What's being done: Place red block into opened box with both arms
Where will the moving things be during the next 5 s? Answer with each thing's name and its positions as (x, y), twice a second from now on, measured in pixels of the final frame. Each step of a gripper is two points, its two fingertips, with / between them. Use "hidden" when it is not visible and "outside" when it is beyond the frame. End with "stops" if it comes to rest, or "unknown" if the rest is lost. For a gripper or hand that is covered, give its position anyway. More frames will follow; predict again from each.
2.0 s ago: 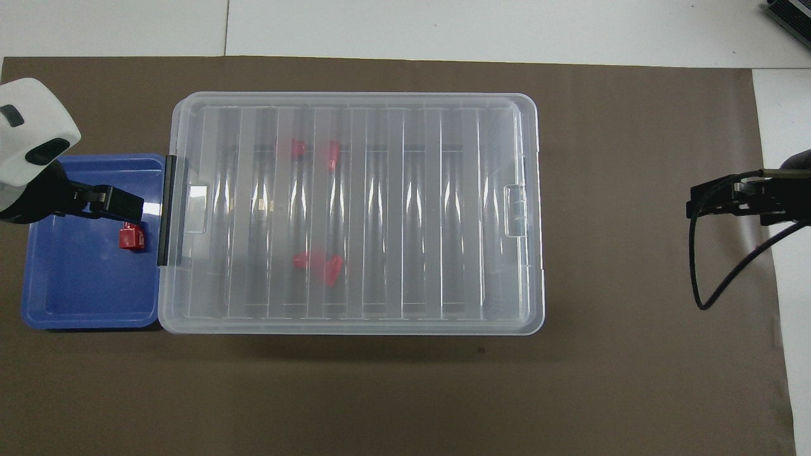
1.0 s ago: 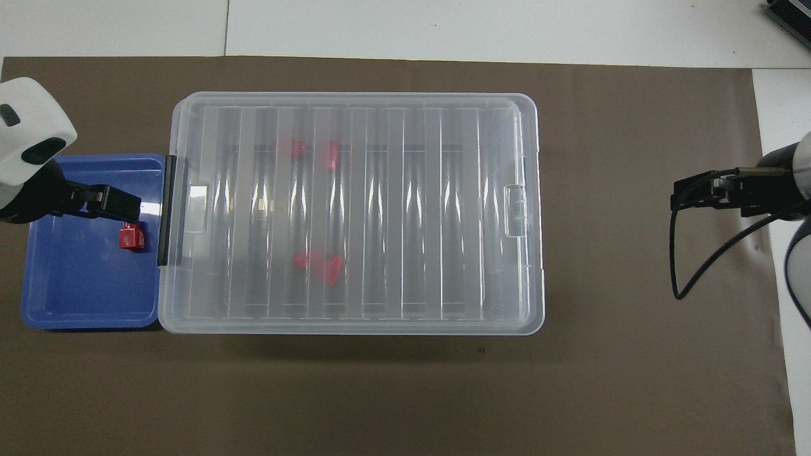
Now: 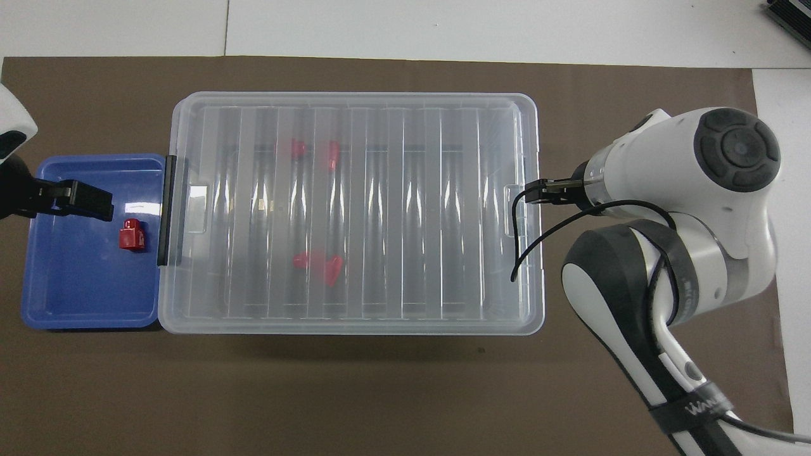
clear plastic lid: (355, 210) (355, 210) (366, 209) (398, 209) (436, 209) (471, 210) (496, 211) stops
robot's left gripper: (104, 211)/(32, 209) (96, 210)/(24, 210) (45, 211)/outside (48, 211)/outside (60, 213)/outside (53, 196)/outside (106, 212)/(51, 219) (115, 216)/(65, 226) (138, 230)/(91, 239) (143, 237)/(109, 244) (134, 241)/(116, 244)
robot's right gripper: (586, 197)/(537, 197) (572, 196)/(525, 197) (585, 194)/(537, 193) (618, 188)/(569, 189) (654, 188)/(605, 190) (688, 187)/(639, 192) (712, 187)/(662, 194) (714, 187)/(664, 194) (718, 189)/(664, 193) (726, 186)/(662, 184) (763, 203)/(692, 195)

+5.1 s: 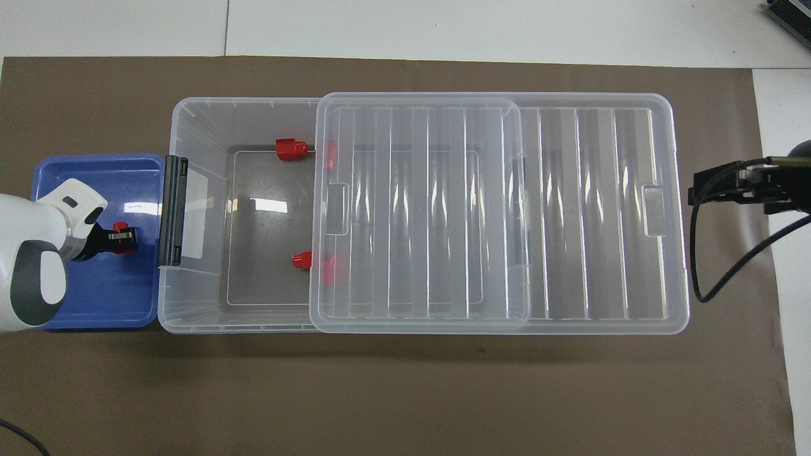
red block: (120, 237) (68, 216) (132, 207) (179, 202) (213, 198) (232, 201) (255, 204) (267, 208) stops
robot's left gripper: (130, 241)/(112, 244) (82, 219)/(60, 222) (149, 204)/(127, 211) (193, 201)/(172, 210) (228, 195)/(210, 205) (245, 194)/(227, 204) (266, 200)/(249, 208) (276, 204)/(260, 211) (275, 209)/(259, 215) stops

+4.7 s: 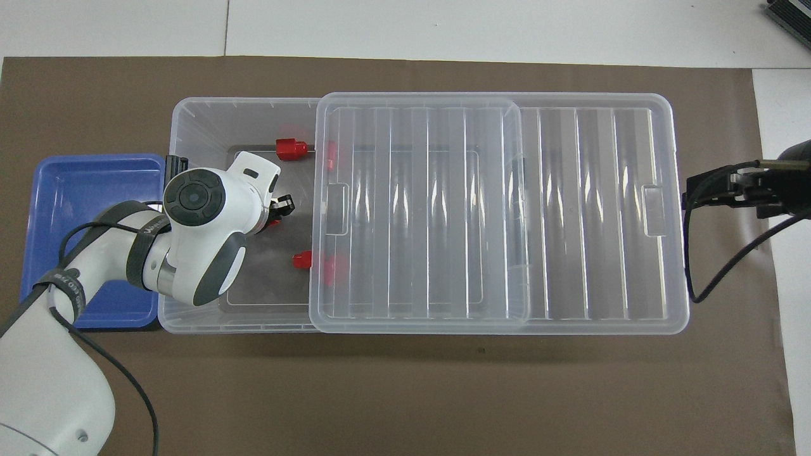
clear plastic lid: (498, 212) (498, 212) (498, 212) (498, 212) (498, 212) (498, 212) (498, 212) (498, 212) (498, 212) (475, 212) (443, 212)
robot's left gripper: (275, 212)/(260, 218) (278, 210)/(254, 220) (282, 205)/(240, 221) (268, 201)/(222, 219) (250, 198)/(199, 218) (236, 198)/(182, 219) (176, 196)/(113, 212) (120, 201)/(55, 209) (101, 207)/(36, 213) (82, 219)/(12, 225) (82, 220)/(11, 226)
robot's right gripper: (758, 209)/(688, 202) (758, 209)/(688, 202) (758, 209)/(688, 202) (755, 209)/(685, 202) (755, 209)/(685, 202) (756, 196)/(691, 187) (724, 179)/(715, 177) (705, 169)/(704, 169) (688, 168)/(688, 168) (667, 169)/(667, 169) (627, 172)/(627, 172)

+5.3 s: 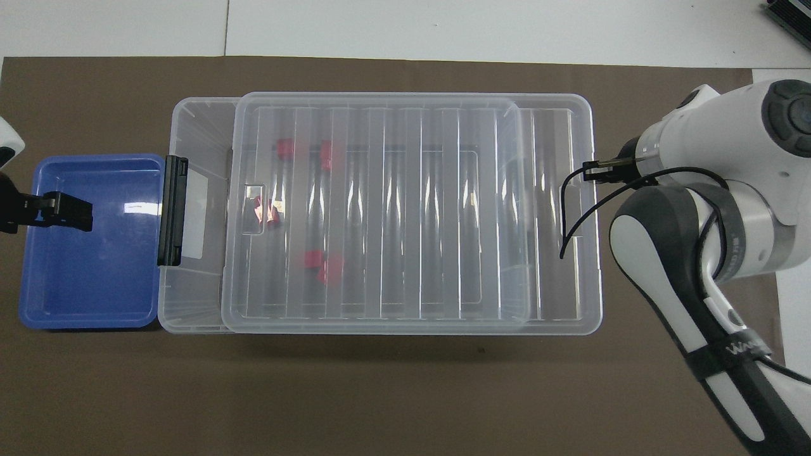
clear plastic lid: (413, 212) (382, 212) (367, 212) (351, 212) stops
robot's left gripper: (83, 222)/(12, 225) (83, 222)/(13, 224) (105, 218)/(40, 222) (110, 217)/(46, 221) (109, 217)/(44, 220) (113, 217)/(49, 220) (90, 218)/(26, 221) (80, 219)/(16, 220) (85, 219)/(21, 219) stops
robot's right gripper: (598, 177)/(598, 177) (569, 184)/(568, 184) (557, 186)/(557, 186) (540, 192)/(539, 192) (541, 191)/(541, 191) (602, 188)/(601, 188) (673, 193)/(671, 193) (731, 200)/(688, 197) (763, 207)/(692, 197) (763, 230)/(691, 218) (763, 231)/(691, 218)

